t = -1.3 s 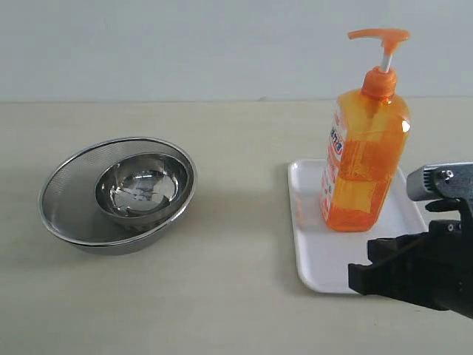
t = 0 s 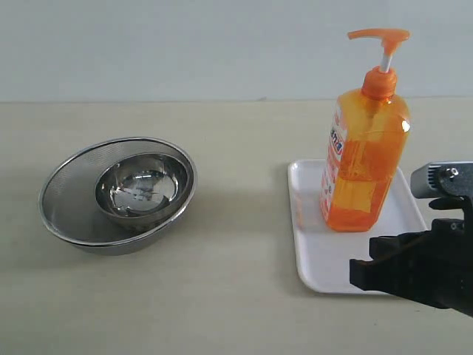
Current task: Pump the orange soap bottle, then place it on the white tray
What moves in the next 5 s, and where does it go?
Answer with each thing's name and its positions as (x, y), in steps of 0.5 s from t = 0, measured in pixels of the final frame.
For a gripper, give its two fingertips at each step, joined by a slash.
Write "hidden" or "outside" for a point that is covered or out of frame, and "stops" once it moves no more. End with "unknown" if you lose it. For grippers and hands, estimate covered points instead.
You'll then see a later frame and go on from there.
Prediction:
robot's right gripper: (373, 242)/(373, 242) (373, 242)/(373, 242) (373, 241)/(374, 241) (374, 241)/(374, 241) (376, 236)/(377, 236) (376, 236)/(377, 236) (376, 236)/(377, 236) (377, 236)/(377, 236) (377, 235)/(377, 235) (377, 235)/(377, 235) (428, 180)/(428, 180)

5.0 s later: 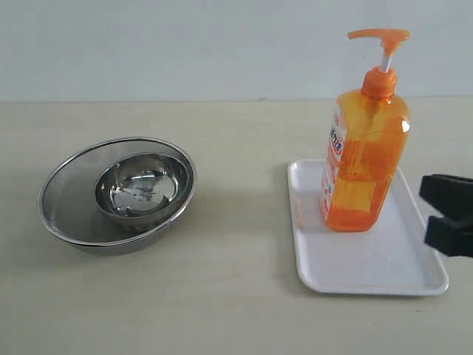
robot's right gripper: (428, 180)/(428, 180) outside outside outside outside outside stops

